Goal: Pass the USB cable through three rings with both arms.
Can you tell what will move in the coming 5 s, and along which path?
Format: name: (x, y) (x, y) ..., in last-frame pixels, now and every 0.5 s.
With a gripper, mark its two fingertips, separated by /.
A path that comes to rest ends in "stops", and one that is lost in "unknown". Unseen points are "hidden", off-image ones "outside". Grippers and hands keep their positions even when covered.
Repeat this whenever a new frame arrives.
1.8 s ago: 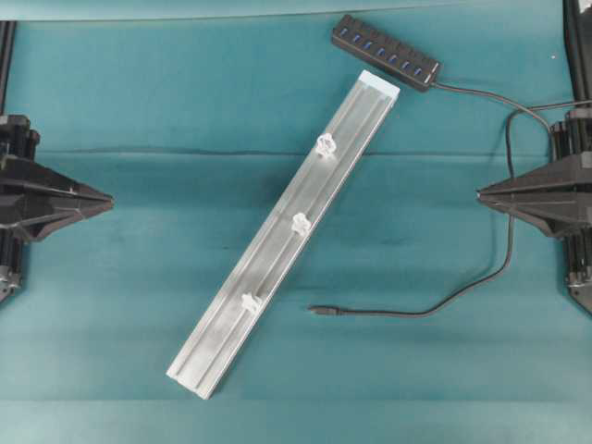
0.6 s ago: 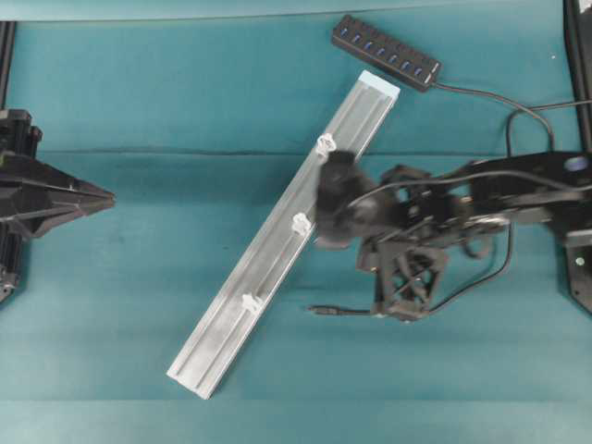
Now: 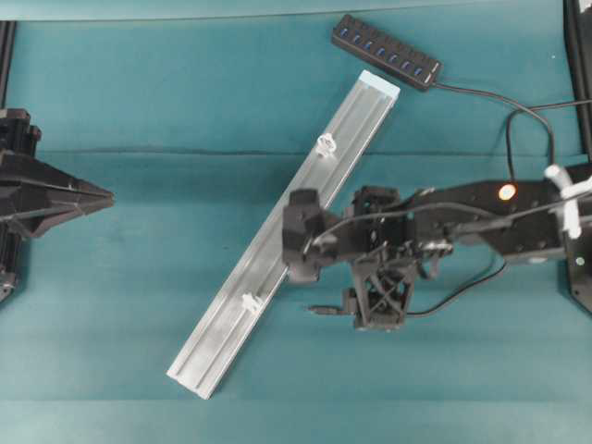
black USB cable: (512, 199) (513, 199) (513, 199) (513, 199) (513, 199) (513, 199) (512, 199) (520, 197) (515, 172) (508, 125) (506, 93)
robot's left gripper: (104, 195)/(104, 195) (104, 195)/(104, 195) (104, 195)/(104, 195) (104, 195)/(104, 195) (103, 195)/(103, 195) (103, 195)/(103, 195) (103, 195)/(103, 195) (103, 195)/(103, 195) (102, 194)/(102, 194) (88, 193)/(88, 193) (74, 189)/(74, 189)
robot's right gripper: (347, 307)/(347, 249) (349, 331)/(347, 281) (355, 333)/(356, 285) (356, 335)/(356, 296) (353, 338)/(354, 299) (353, 332)/(353, 325) (355, 332)/(356, 324) (361, 319)/(362, 311) (374, 263)/(375, 255) (403, 167)/(404, 159) (422, 78)/(420, 70)

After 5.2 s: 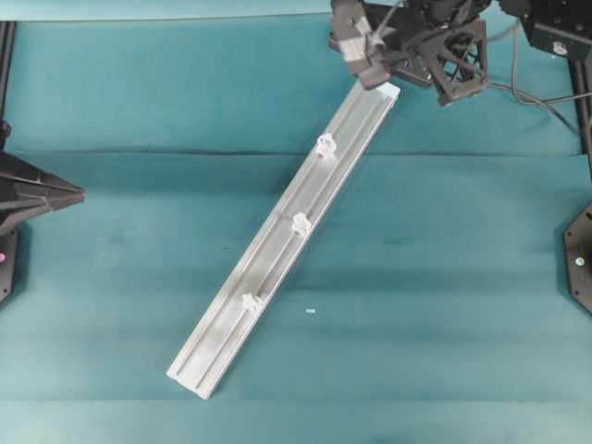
black USB cable: (507, 88) (502, 88) (494, 88) (486, 89) (477, 84) (472, 79) stops
robot's left gripper: (75, 190)/(75, 190) (68, 186)/(68, 186) (74, 185)/(73, 189) (76, 179)/(73, 191) (104, 154)/(100, 191) (153, 119)/(164, 174) (254, 132)/(275, 174) (301, 132)/(324, 171) (308, 133)/(331, 170) (313, 136)/(332, 164) (321, 152)/(324, 156)
robot's right gripper: (414, 62)/(411, 54) (394, 75)/(389, 68) (377, 97)/(372, 92) (364, 113)/(359, 108) (350, 129)/(345, 123) (344, 136)/(339, 130) (341, 138)/(337, 132) (338, 139)/(333, 133) stops

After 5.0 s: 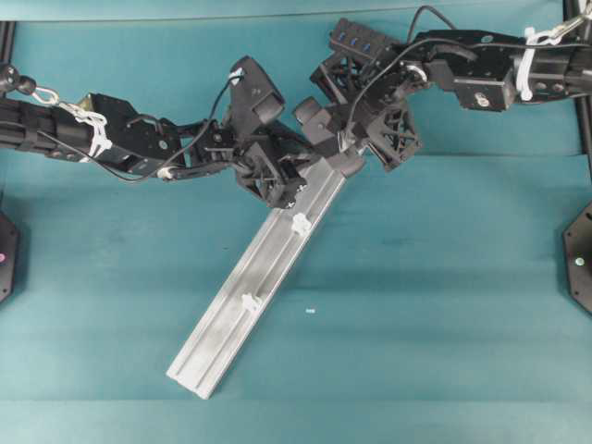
robot's left gripper: (321, 153)/(323, 157) (322, 152)/(325, 156) (324, 153)/(326, 157) (306, 162)/(309, 165) (308, 177)/(311, 181) (304, 180)/(307, 182) (304, 180)/(307, 182) (304, 180)/(307, 182) (293, 169)/(321, 198) (248, 174)/(270, 206) (194, 170)/(211, 203)
robot's right gripper: (337, 141)/(332, 135) (335, 139)/(331, 133) (350, 159)/(322, 112) (365, 145)/(339, 94) (356, 160)/(337, 109) (331, 184)/(308, 136) (319, 168)/(312, 155) (319, 167)/(315, 160) (322, 166)/(317, 159) (328, 168)/(323, 162) (336, 172)/(330, 166)

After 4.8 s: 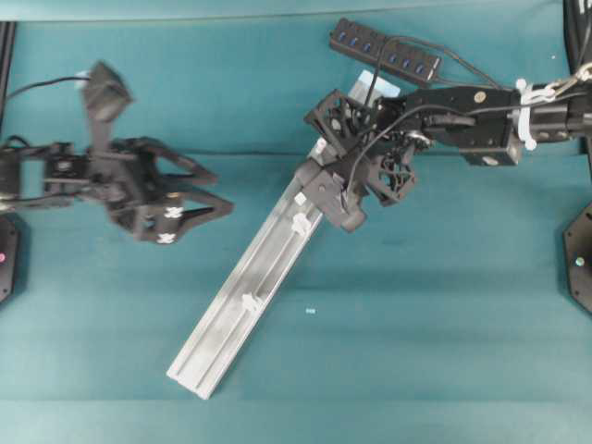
robot's left gripper: (212, 171)/(231, 204) (192, 169)/(208, 202) (191, 169)/(207, 202) (191, 170)/(208, 203) (191, 170)/(208, 203) (192, 170)/(208, 203) (199, 190)/(216, 225) (231, 210)/(249, 241) (273, 216)/(295, 246) (285, 219)/(306, 246) (289, 230)/(293, 235)
robot's right gripper: (332, 170)/(327, 164) (336, 173)/(330, 167) (335, 180)/(329, 174) (332, 186)/(326, 181) (323, 195)/(317, 190) (312, 215)/(306, 209) (309, 218)/(303, 212) (307, 217)/(301, 210) stops

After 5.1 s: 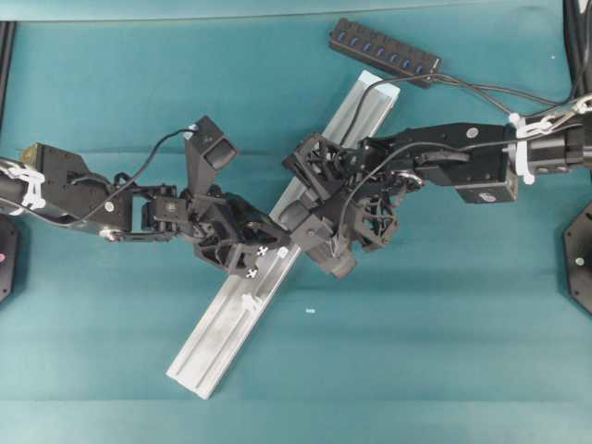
black USB cable: (472, 92) (472, 92) (472, 92) (472, 92) (472, 92) (472, 92) (462, 104) (455, 112) stops
robot's left gripper: (289, 231)/(293, 236) (289, 230)/(292, 234) (284, 218)/(304, 241) (285, 230)/(295, 243) (290, 234)/(294, 239) (290, 236)/(294, 241) (280, 250)/(284, 254) (262, 264)/(265, 267) (263, 264)/(266, 267) (267, 262)/(270, 265) (266, 260)/(272, 265)
robot's right gripper: (305, 215)/(300, 209) (305, 215)/(300, 208) (305, 214)/(300, 208) (305, 214)/(299, 207) (305, 214)/(300, 208) (310, 221)/(302, 213) (324, 238)/(294, 189) (310, 248)/(281, 199) (301, 258)/(272, 214) (282, 241)/(278, 234) (284, 240)/(280, 234)

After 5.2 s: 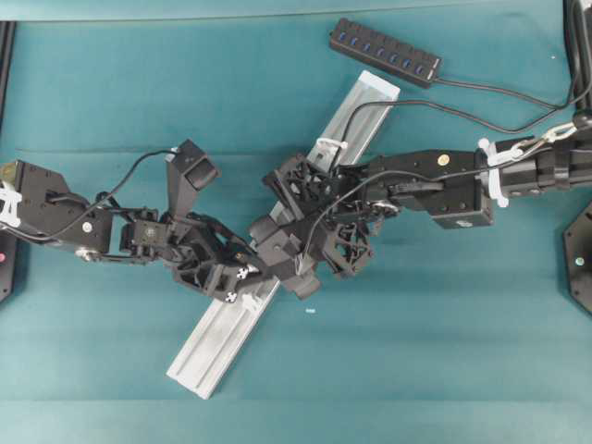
black USB cable: (453, 111) (451, 111) (446, 114) (437, 118) (430, 122) (417, 135) (410, 138) stops
robot's left gripper: (261, 251)/(280, 272) (221, 244)/(245, 272) (163, 253)/(181, 283) (139, 249)/(155, 280) (128, 248)/(143, 278) (125, 246)/(138, 276) (127, 245)/(139, 275) (153, 255)/(160, 285) (200, 282)/(212, 313) (221, 290)/(235, 322) (237, 306)/(250, 340)
robot's right gripper: (283, 238)/(279, 231) (286, 237)/(281, 231) (286, 248)/(281, 243) (285, 263)/(280, 258) (278, 271)/(272, 266) (257, 288)/(251, 283) (257, 300)/(252, 295) (255, 300)/(249, 294) (255, 299)/(249, 293) (255, 299)/(250, 293) (253, 294)/(248, 288)

